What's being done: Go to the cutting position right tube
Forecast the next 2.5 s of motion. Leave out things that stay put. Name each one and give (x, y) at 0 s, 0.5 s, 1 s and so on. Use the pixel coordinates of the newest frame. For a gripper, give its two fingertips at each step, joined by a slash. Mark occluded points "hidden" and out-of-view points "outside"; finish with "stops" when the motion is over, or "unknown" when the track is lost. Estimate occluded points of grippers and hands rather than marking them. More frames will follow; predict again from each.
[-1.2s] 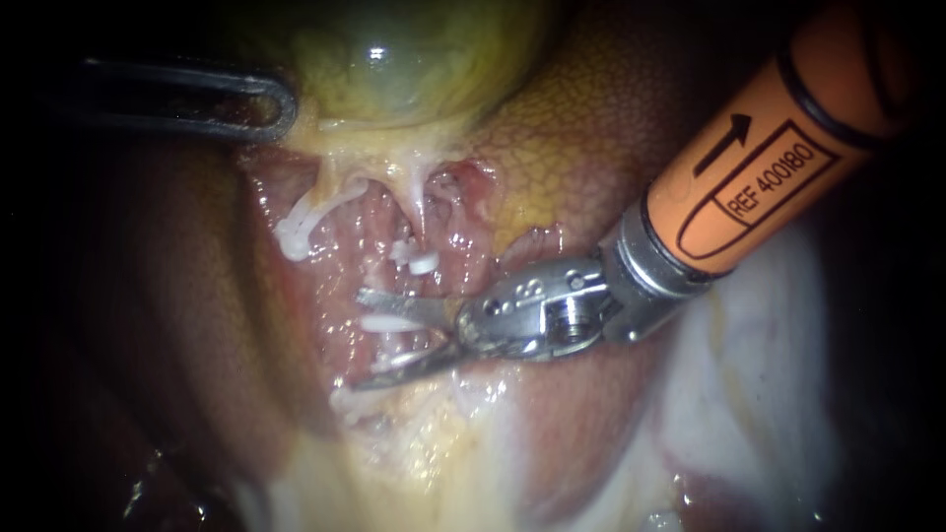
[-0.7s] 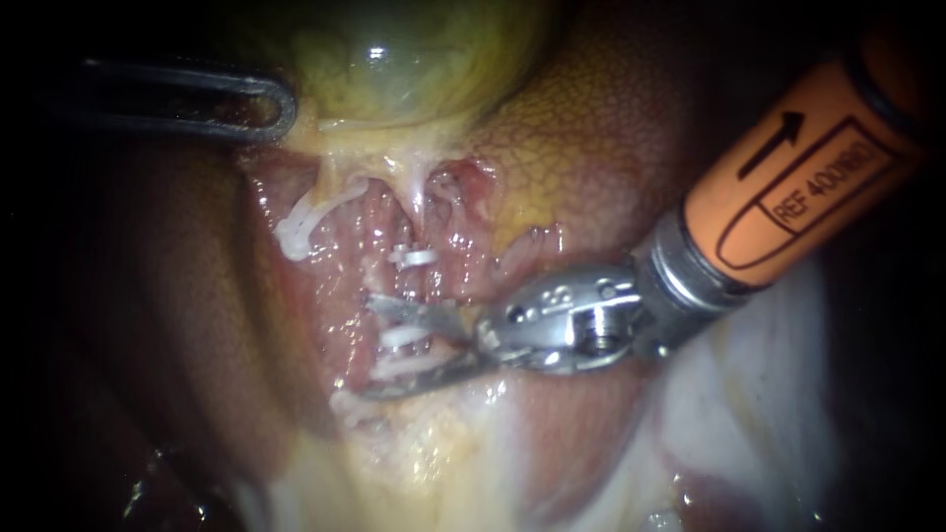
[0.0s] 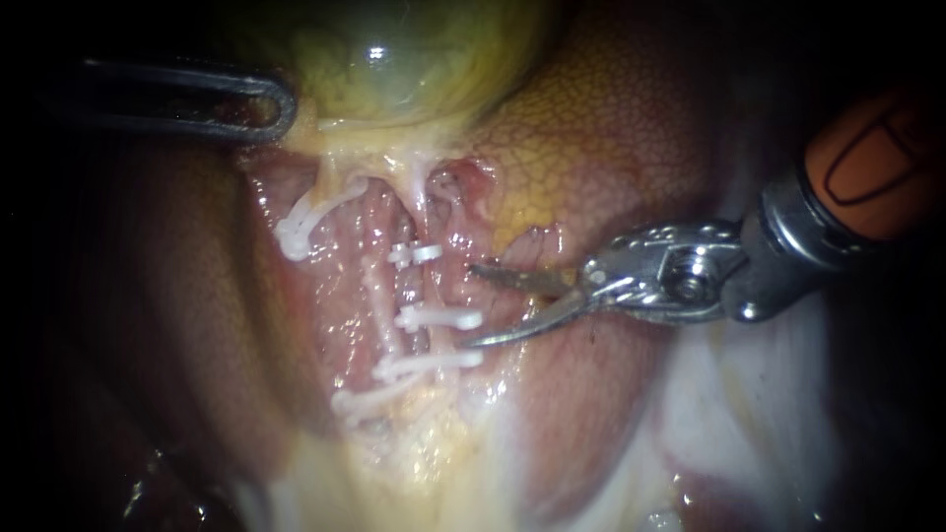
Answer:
right gripper: (469, 267)/(464, 346) (456, 256)/(440, 309) (416, 285)/(415, 336) (347, 284)/(378, 344) (316, 283)/(358, 352) (309, 281)/(355, 358)

